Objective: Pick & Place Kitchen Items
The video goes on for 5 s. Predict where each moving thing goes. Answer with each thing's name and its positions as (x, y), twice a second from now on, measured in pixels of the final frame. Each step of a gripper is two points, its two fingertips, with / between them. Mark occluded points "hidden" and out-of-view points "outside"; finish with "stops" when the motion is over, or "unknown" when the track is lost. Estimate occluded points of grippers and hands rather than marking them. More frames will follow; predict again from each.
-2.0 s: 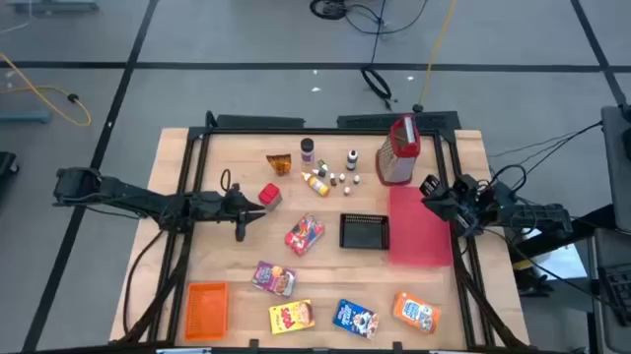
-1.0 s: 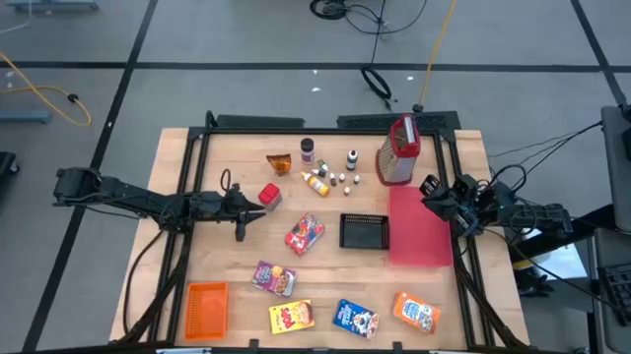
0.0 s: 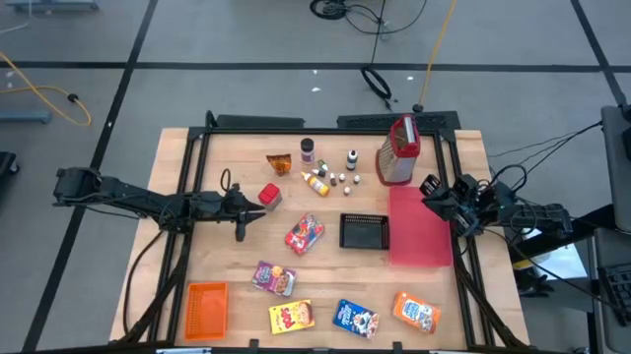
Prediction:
robot's left gripper: (265, 209)/(266, 214) (263, 197)/(265, 202) (264, 197)/(266, 201) (265, 192)/(269, 200) (262, 184)/(270, 200) (259, 183)/(269, 198) (257, 186)/(268, 200) (261, 189)/(271, 203) (263, 190)/(275, 203) (262, 189)/(274, 200) (265, 192)/(271, 198)
robot's right gripper: (419, 205)/(417, 203) (420, 203)/(418, 201) (416, 203)/(415, 200) (406, 200)/(406, 197) (402, 198)/(401, 195) stops

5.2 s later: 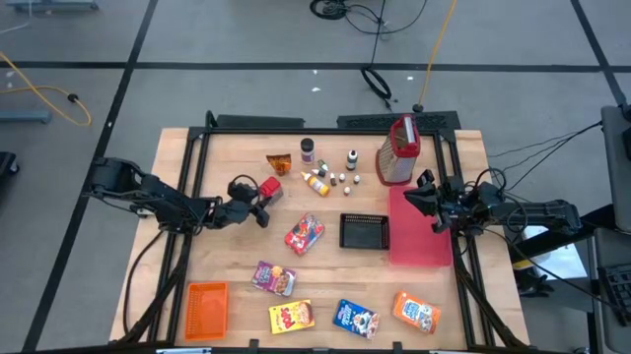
spice tin with red lid: (271, 192) (281, 196) (303, 201) (329, 218) (345, 224) (357, 225) (357, 222) (355, 224) (353, 226) stops
robot's left gripper: (266, 192)/(272, 198) (276, 196)/(280, 203) (300, 197)/(303, 206) (326, 216)/(327, 226) (349, 225)/(349, 235) (352, 218)/(354, 228) (352, 215)/(354, 227) (352, 214)/(354, 228) (348, 212)/(349, 227) (314, 190)/(318, 204) (291, 186)/(296, 200)

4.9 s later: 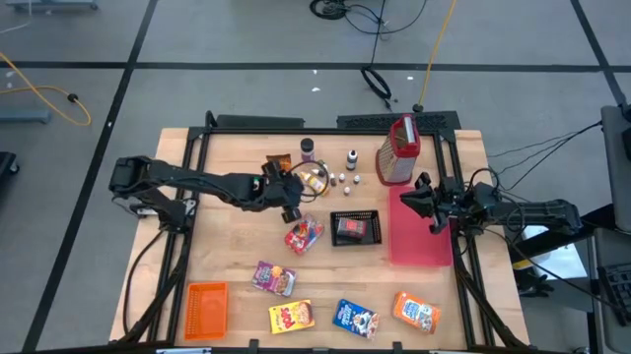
red cereal box: (305, 234) (305, 234) (305, 234) (306, 235) (309, 227) (313, 220) (316, 215) (317, 214) (315, 218) (312, 224) (310, 227)
robot's left gripper: (294, 180)/(299, 194) (285, 216)/(289, 228) (286, 226)/(291, 236) (287, 233)/(291, 241) (290, 238)/(290, 238) (295, 224)/(295, 224) (300, 217)/(300, 217) (299, 220)/(299, 220) (298, 222)/(298, 222) (296, 230)/(296, 230) (294, 236)/(294, 236)
robot's right gripper: (398, 201)/(397, 199) (396, 202)/(396, 200) (396, 202)/(396, 200) (396, 202)/(396, 200) (396, 202)/(395, 200) (394, 219)/(393, 216) (365, 228)/(364, 224) (343, 227)/(345, 216) (333, 229)/(337, 212) (326, 222)/(327, 210) (323, 221)/(324, 209)

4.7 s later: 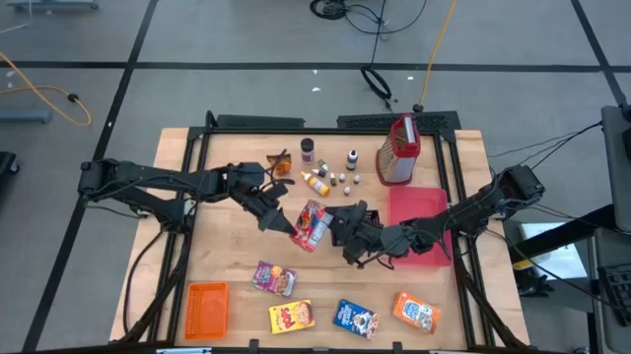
red cereal box: (312, 225) (310, 229) (308, 233) (307, 235) (308, 233) (312, 229) (322, 217) (348, 203) (381, 212) (412, 234) (417, 243)
robot's left gripper: (295, 233)/(295, 233) (293, 238)/(293, 238) (292, 240)/(292, 240) (290, 245)/(290, 245) (293, 243)/(293, 243) (296, 236)/(296, 238) (294, 221)/(292, 224) stops
robot's right gripper: (324, 220)/(326, 207) (323, 222)/(324, 210) (322, 227)/(321, 216) (310, 228)/(307, 219) (313, 221)/(312, 215) (318, 218)/(318, 212) (326, 211)/(328, 205) (352, 195)/(358, 190) (388, 203)/(396, 195) (402, 233)/(407, 223) (409, 245)/(411, 235)

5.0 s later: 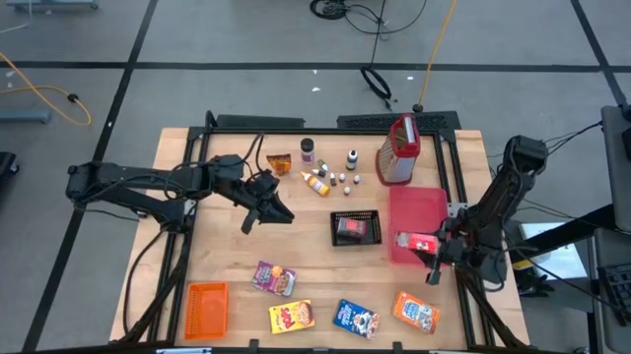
red cereal box: (417, 243) (417, 245) (416, 245) (414, 233) (412, 215) (411, 206) (407, 200) (405, 195) stops
robot's right gripper: (409, 245)/(411, 235) (410, 250)/(412, 240) (408, 252)/(408, 242) (406, 237)/(409, 228) (404, 213)/(409, 205) (404, 205)/(410, 198) (400, 207)/(405, 200) (401, 199)/(407, 193) stops

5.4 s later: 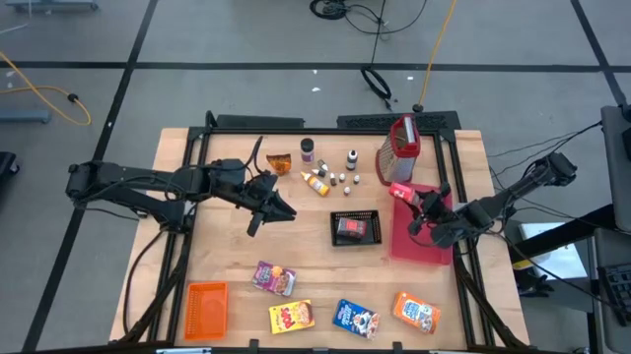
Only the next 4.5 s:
robot's right gripper: (404, 196)/(410, 189) (407, 198)/(413, 191) (407, 197)/(416, 188) (405, 195)/(416, 183) (401, 195)/(409, 184) (390, 199)/(394, 190) (380, 237)/(380, 227) (366, 280)/(364, 268) (363, 323)/(361, 310) outside/(385, 348)

